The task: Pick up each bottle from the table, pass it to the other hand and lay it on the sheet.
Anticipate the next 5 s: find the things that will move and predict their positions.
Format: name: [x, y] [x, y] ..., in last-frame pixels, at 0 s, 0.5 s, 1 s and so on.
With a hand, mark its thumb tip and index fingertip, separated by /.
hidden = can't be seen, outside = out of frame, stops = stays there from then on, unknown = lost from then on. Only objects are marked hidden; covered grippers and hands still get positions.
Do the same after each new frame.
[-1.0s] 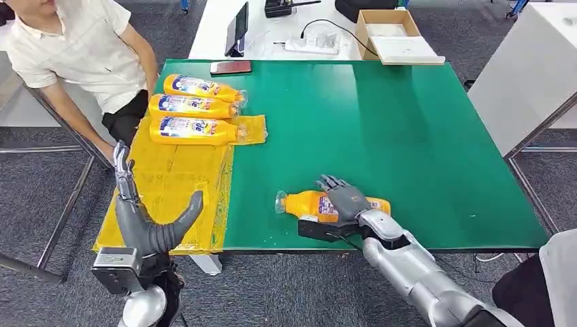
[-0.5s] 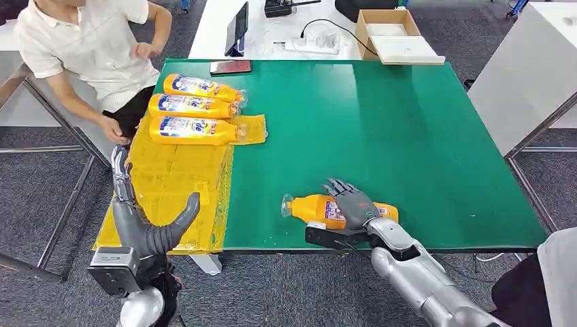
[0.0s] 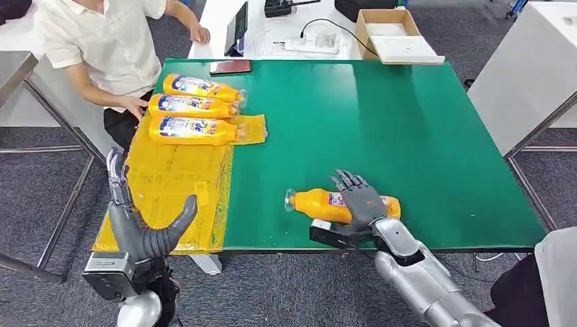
orange detergent bottle: [345, 206] [346, 207] [347, 210] [353, 211] [359, 213] [347, 213] [337, 195] [310, 193] [268, 209] [227, 225] [229, 223]
left robot hand: [192, 196]/[114, 149] [191, 196]/[113, 150] [197, 200]/[123, 152] [198, 202]/[127, 152] [200, 204]/[131, 153] [191, 203]/[119, 158] [191, 209]/[127, 168] [205, 221]/[156, 175] [224, 231]/[186, 180] [243, 242]/[217, 184] [245, 239]/[222, 190]
right robot hand: [335, 223]/[331, 177] [340, 223]/[339, 180] [346, 227]/[345, 186] [354, 229]/[354, 193] [363, 231]/[363, 199] [355, 236]/[358, 201] [342, 224]/[352, 185] [315, 224]/[325, 183] [280, 240]/[285, 198] [245, 257]/[244, 212] [245, 255]/[247, 209]

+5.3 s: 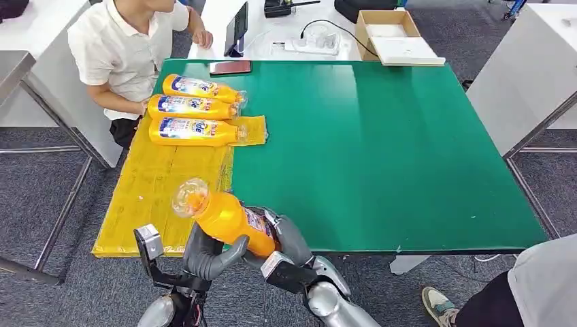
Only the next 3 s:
orange detergent bottle: [230, 222] [220, 216] [202, 198] [191, 188] [188, 191] [190, 193] [193, 193]
left robot hand: [245, 238]/[225, 193] [236, 226]/[200, 202] [213, 215]/[187, 179] [203, 207]/[187, 166] [211, 202]/[205, 167] [217, 209]/[217, 165] [213, 194]/[191, 140]
right robot hand: [245, 254]/[248, 208] [236, 281]/[240, 207] [276, 271]/[281, 196] [295, 265]/[299, 191] [281, 265]/[281, 193] [276, 265]/[274, 196] [276, 267]/[276, 201]
human hand (person in white polo) on the left: [148, 105]/[144, 116] [147, 104]/[143, 115] [148, 104]/[144, 115] [149, 94]/[148, 104] [153, 66]/[159, 76] [183, 42]/[192, 51] [205, 36]/[215, 45]
human hand (person in white polo) on the right: [196, 42]/[204, 47] [194, 42]/[202, 48] [195, 42]/[204, 48] [188, 46]/[196, 53] [170, 56]/[173, 65] [172, 54]/[166, 65] [172, 53]/[164, 64]

